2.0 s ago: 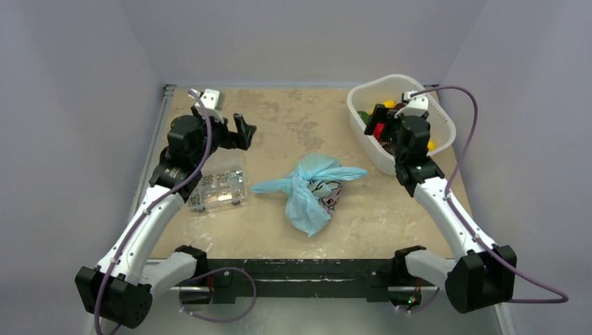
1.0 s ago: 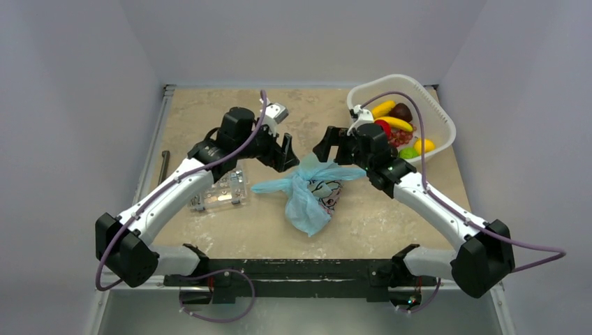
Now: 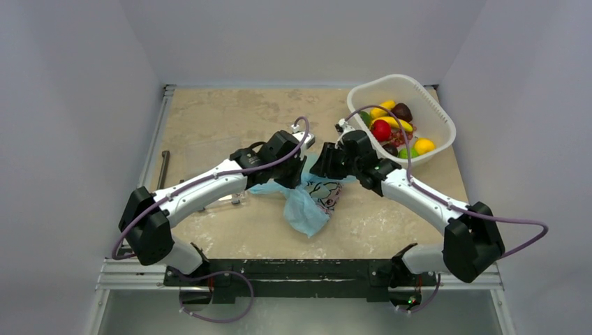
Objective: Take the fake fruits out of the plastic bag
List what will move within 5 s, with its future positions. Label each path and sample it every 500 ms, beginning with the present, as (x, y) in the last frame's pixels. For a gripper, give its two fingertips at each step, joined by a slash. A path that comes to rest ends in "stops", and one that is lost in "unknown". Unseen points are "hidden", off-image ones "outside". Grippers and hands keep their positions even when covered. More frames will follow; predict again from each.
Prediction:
light blue printed plastic bag: (311, 192) (309, 193) (314, 191) (320, 188) (321, 183) (317, 187) (315, 189) (313, 192) (314, 192) (327, 179) (325, 180)
robot's left gripper: (297, 181)/(300, 182) (300, 183)/(300, 183) (304, 186)/(305, 186) (302, 180)/(303, 181) (296, 171)/(297, 171) (296, 174)/(297, 174) (296, 174)/(297, 174) (299, 177)/(299, 177) (301, 180)/(301, 180) (300, 172)/(300, 172) (291, 164)/(306, 179)
robot's right gripper: (311, 170)/(318, 171) (307, 173)/(313, 174) (311, 168)/(312, 168) (342, 150)/(343, 151) (355, 151)/(356, 152) (346, 152)/(359, 155) (320, 170)/(338, 175) (313, 169)/(328, 175) (320, 166)/(324, 167) (351, 138)/(352, 139) (333, 154)/(334, 154)

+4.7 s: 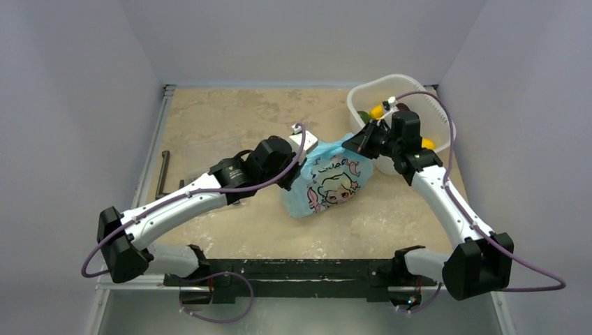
light blue printed plastic bag: (327, 178) (324, 182) (321, 186) (321, 179) (321, 174) (318, 175) (306, 182) (304, 185) (304, 187) (304, 189) (300, 183)
robot's left gripper: (296, 171)/(300, 174) (290, 165)/(306, 180) (302, 178)/(302, 178) (301, 172)/(301, 172) (314, 192)/(315, 195) (297, 174)/(314, 191) (257, 160)/(283, 167) (277, 179)/(279, 179) (280, 183)/(281, 183) (280, 188)/(280, 188) (273, 195)/(273, 195)
robot's right gripper: (344, 144)/(345, 145) (319, 163)/(320, 163) (317, 158)/(318, 158) (320, 133)/(321, 133) (309, 132)/(310, 132) (311, 138)/(312, 138) (304, 141)/(305, 140) (298, 143)/(310, 141) (286, 179)/(297, 179) (277, 169)/(278, 170) (283, 126)/(283, 127)

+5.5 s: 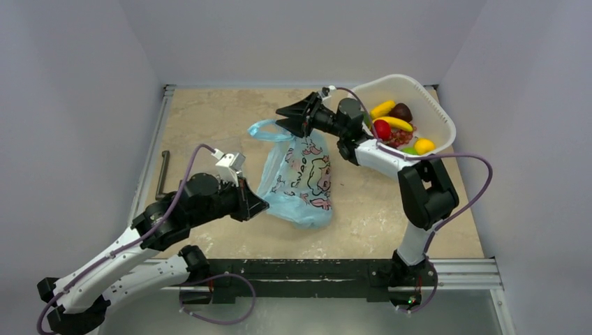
light blue printed plastic bag: (296, 177) (298, 180) (296, 180) (294, 181) (291, 181) (291, 182) (291, 183) (291, 184) (290, 187) (289, 190) (291, 182)
robot's left gripper: (269, 204)/(269, 204) (257, 202)/(272, 208) (232, 177)/(259, 182) (214, 183)/(242, 188) (204, 193)/(232, 196) (206, 194)/(233, 198) (205, 175)/(236, 181) (225, 161)/(250, 160) (219, 158)/(242, 156) (259, 181)/(276, 180) (263, 173)/(263, 173)
robot's right gripper: (277, 111)/(277, 121) (279, 105)/(287, 116) (285, 157)/(305, 157) (281, 174)/(299, 174) (273, 168)/(293, 170) (281, 166)/(287, 166) (284, 158)/(285, 158) (286, 170)/(287, 170) (286, 172)/(286, 171) (285, 172)/(285, 171) (291, 163)/(292, 163)

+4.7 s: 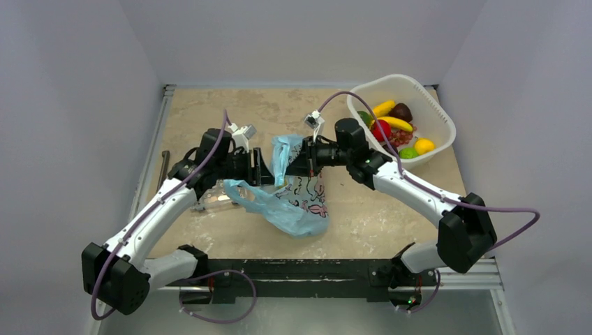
light blue printed plastic bag: (289, 190) (292, 176) (300, 172) (304, 174) (305, 175) (306, 170) (306, 169) (303, 170) (300, 171) stops
green fake apple: hidden hidden hidden (281, 179) (281, 180) (284, 174) (283, 169) (282, 164) stops
robot's left gripper: (266, 182)/(275, 181) (247, 166)/(247, 166) (240, 182)/(241, 182) (261, 181)/(261, 181) (264, 182)/(264, 182) (266, 174)/(266, 173) (264, 153)/(265, 152) (263, 147)/(263, 147) (263, 157)/(267, 154) (255, 180)/(271, 174) (277, 185)/(282, 182)
robot's right gripper: (284, 172)/(285, 171) (317, 143)/(318, 143) (354, 124)/(355, 124) (316, 149)/(342, 139) (282, 159)/(307, 141) (294, 160)/(295, 159) (307, 207)/(307, 207) (312, 249)/(313, 249) (311, 219)/(319, 215) (321, 180)/(347, 184) (311, 200)/(326, 209)

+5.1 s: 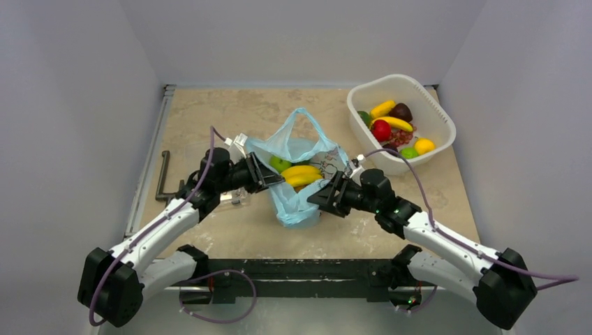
light blue printed plastic bag: (298, 171) (295, 170) (292, 193) (292, 194) (293, 195) (293, 195) (291, 195) (286, 196) (293, 195) (286, 195) (285, 200)
yellow fake banana: (302, 175) (302, 171) hidden (314, 195) (314, 195) (313, 196) hidden hidden (304, 205) (303, 203) hidden
green fake apple: (280, 164) (283, 173) (277, 190) (277, 188) (277, 189) hidden hidden (278, 183) (278, 187) (272, 189) (272, 190)
dark green fake avocado: (301, 164) (302, 157) hidden hidden hidden hidden hidden (296, 172) (287, 174) stops
robot's left gripper: (281, 180)/(284, 178) (274, 135)/(274, 135) (275, 198)/(275, 198) (266, 194)/(272, 193) (230, 174)/(253, 178) (266, 164)/(283, 192) (280, 160)/(290, 185) (278, 161)/(278, 161) (274, 144)/(275, 144) (247, 147)/(274, 158) (231, 207)/(256, 200)
robot's right gripper: (308, 199)/(316, 205) (312, 151)/(313, 151) (315, 212)/(316, 211) (327, 194)/(342, 192) (322, 180)/(334, 175) (300, 208)/(309, 203) (297, 210)/(305, 205) (294, 207)/(297, 205) (308, 236)/(310, 235) (285, 204)/(293, 201) (278, 216)/(283, 214)

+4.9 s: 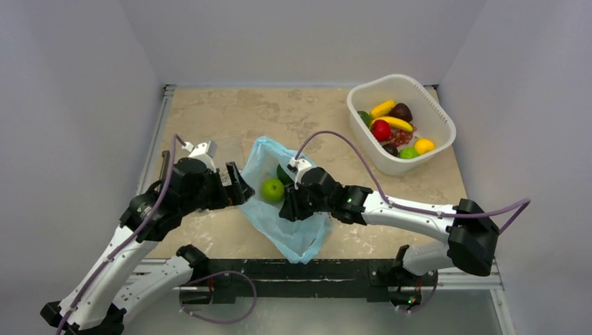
light blue printed plastic bag: (285, 199) (286, 204) (289, 205) (290, 207) (292, 206) (294, 203) (293, 200) (294, 201) (297, 204) stops
yellow fake banana: hidden hidden (304, 206) (303, 206) hidden (304, 204) (297, 195) (292, 192) (288, 174) (301, 140) (366, 110)
orange fake fruit: hidden (291, 193) (292, 195) (292, 195) hidden (291, 198) (289, 199) (289, 203) (293, 209) stops
dark green fake avocado: (285, 174) (285, 177) hidden (286, 180) (285, 180) (286, 180) (283, 178) (286, 178) hidden (292, 188) (292, 188)
robot's left gripper: (227, 195)/(254, 190) (255, 223)/(269, 217) (266, 230)/(267, 229) (269, 230)/(270, 230) (274, 231)/(274, 231) (277, 232)/(278, 232) (277, 231)/(278, 231) (276, 226)/(276, 226) stops
robot's right gripper: (280, 214)/(285, 212) (276, 224)/(280, 222) (315, 230)/(319, 229) (296, 209)/(303, 207) (294, 209)/(306, 206) (300, 203)/(317, 201) (301, 198)/(310, 196) (294, 199)/(302, 195) (287, 179)/(295, 175) (298, 146)/(308, 144) (369, 102)/(378, 106)

